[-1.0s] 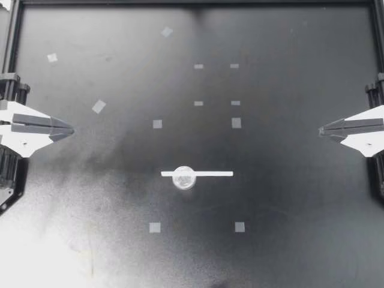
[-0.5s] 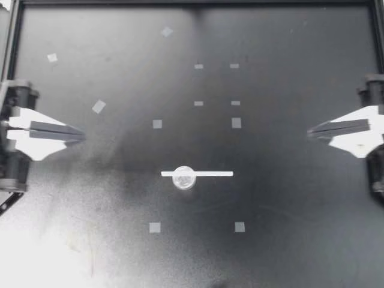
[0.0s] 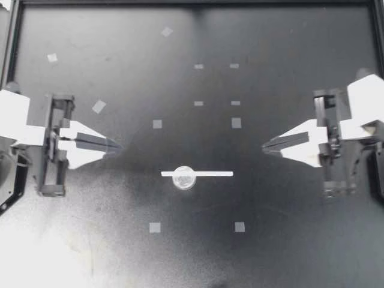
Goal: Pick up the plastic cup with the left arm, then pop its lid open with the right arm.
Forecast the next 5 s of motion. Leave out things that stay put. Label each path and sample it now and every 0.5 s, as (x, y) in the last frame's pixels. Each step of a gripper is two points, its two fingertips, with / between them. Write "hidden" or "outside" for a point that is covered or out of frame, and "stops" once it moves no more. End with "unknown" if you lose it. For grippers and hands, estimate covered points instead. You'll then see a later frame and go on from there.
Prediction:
clear plastic cup: (184, 178) (184, 178) (184, 178) (184, 178) (184, 178) (184, 178) (183, 178) (180, 177) (177, 176) (177, 164) (177, 154)
clear plastic lid: (184, 178) (184, 178) (184, 178) (184, 178) (184, 178) (184, 178) (186, 177) (186, 176) (183, 175) (181, 164) (180, 154)
robot's left gripper: (112, 143)/(112, 147) (130, 138)/(129, 169) (149, 152)/(149, 180) (158, 161)/(157, 188) (163, 165)/(163, 191) (170, 166)/(169, 192) (174, 160)/(174, 186) (175, 160)/(175, 186) (172, 163)/(172, 185) (174, 165)/(174, 177) (163, 140)/(163, 155)
robot's right gripper: (273, 144)/(273, 144) (247, 153)/(247, 153) (217, 165)/(217, 165) (198, 170)/(198, 170) (195, 173)/(195, 173) (193, 171)/(193, 171) (193, 171)/(193, 171) (195, 172)/(195, 172) (195, 172)/(195, 172) (200, 170)/(200, 170) (249, 153)/(249, 142)

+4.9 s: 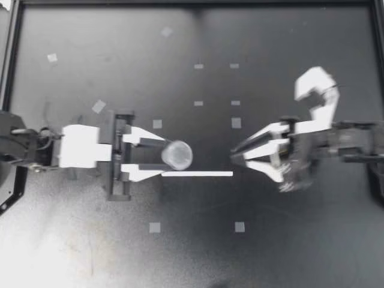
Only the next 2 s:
robot's left gripper: (170, 145)/(169, 160) (173, 139)/(174, 154) (176, 142)/(177, 157) stops
robot's right gripper: (240, 157)/(243, 144) (226, 148)/(212, 147) (215, 148)/(198, 145) (255, 141)/(226, 127) (233, 160)/(228, 113)

